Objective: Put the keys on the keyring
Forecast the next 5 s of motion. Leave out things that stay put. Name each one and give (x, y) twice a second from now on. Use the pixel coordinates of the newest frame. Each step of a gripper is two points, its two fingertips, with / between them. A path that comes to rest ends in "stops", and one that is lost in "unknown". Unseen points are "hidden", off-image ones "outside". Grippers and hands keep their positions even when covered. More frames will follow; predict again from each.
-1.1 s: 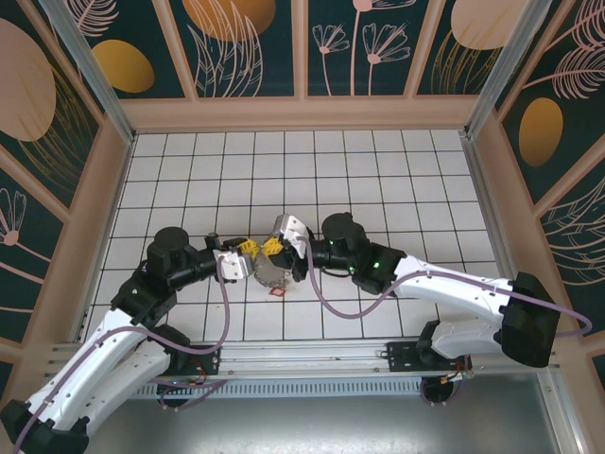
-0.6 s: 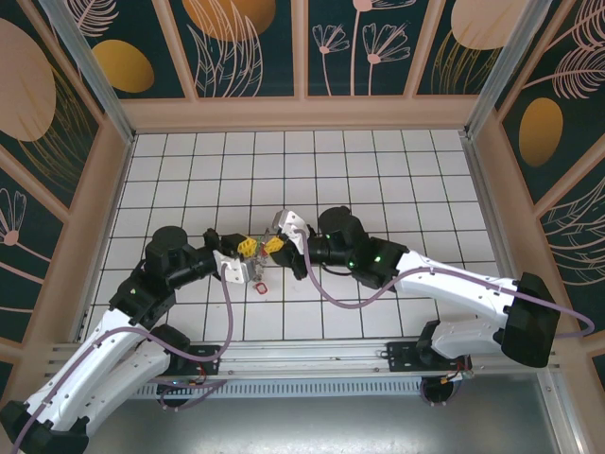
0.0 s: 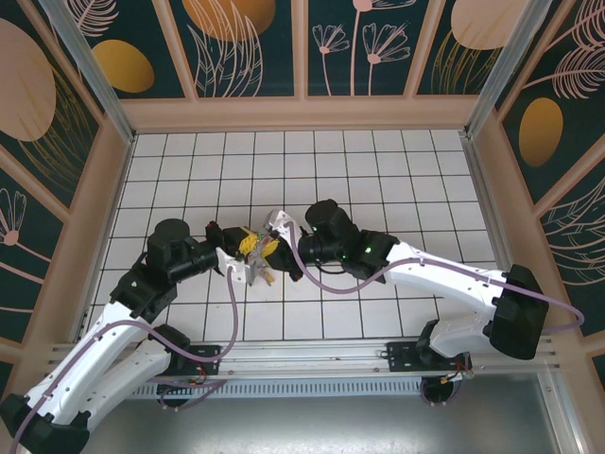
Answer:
large metal keyring with tagged keys: (261, 259) (265, 258) (268, 250) (267, 257) (266, 256) (266, 255) (270, 259) (275, 257) (289, 236) (297, 222) (285, 207)
key with green tag: (262, 240) (260, 232) (255, 229) (256, 227) (258, 229) (260, 232) (264, 237) (270, 234) (289, 216) (290, 192) (283, 177)
robot's left gripper: (255, 236)/(255, 237) (258, 233)/(258, 233) (259, 233)/(259, 234) (259, 233)/(259, 234) (260, 236)/(259, 237) (262, 238)/(261, 239) (265, 243)/(265, 244) (266, 241)/(265, 243) (254, 229)/(255, 237) (221, 197)/(242, 215) (191, 185)/(231, 198)
robot's right gripper: (263, 256)/(263, 256) (278, 246)/(283, 233) (283, 202)/(295, 203) (263, 222)/(273, 225) (256, 229)/(262, 230) (258, 231)/(262, 232) (261, 236)/(263, 236) (269, 232)/(269, 233) (292, 203)/(292, 203) (296, 180)/(296, 180) (293, 162)/(294, 162)

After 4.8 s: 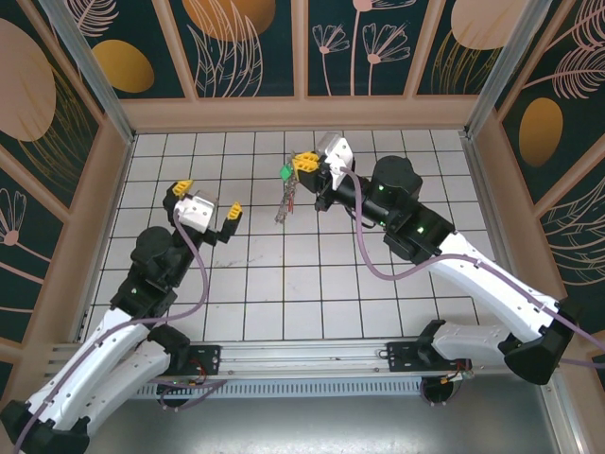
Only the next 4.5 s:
large metal keyring with tagged keys: (288, 191) (279, 230) (255, 234) (269, 243) (303, 251) (326, 256) stops
key with green tag: (287, 167) (276, 191) (259, 205) (292, 217) (332, 231) (357, 247) (365, 252) stops
robot's left gripper: (194, 183)/(234, 202) (183, 186)/(221, 191) (158, 190)/(189, 182) (166, 198)/(197, 191) (171, 212)/(201, 205) (163, 214)/(194, 205) (140, 226)/(170, 208) (152, 227)/(186, 221) (157, 219)/(190, 214) (162, 205)/(195, 201)
robot's right gripper: (295, 161)/(295, 161) (278, 183)/(278, 183) (254, 206)/(254, 206) (297, 211)/(297, 211) (342, 224)/(342, 224) (371, 239)/(375, 240) (398, 225)/(413, 234) (408, 222)/(443, 227) (408, 217)/(441, 220) (411, 201)/(443, 206)

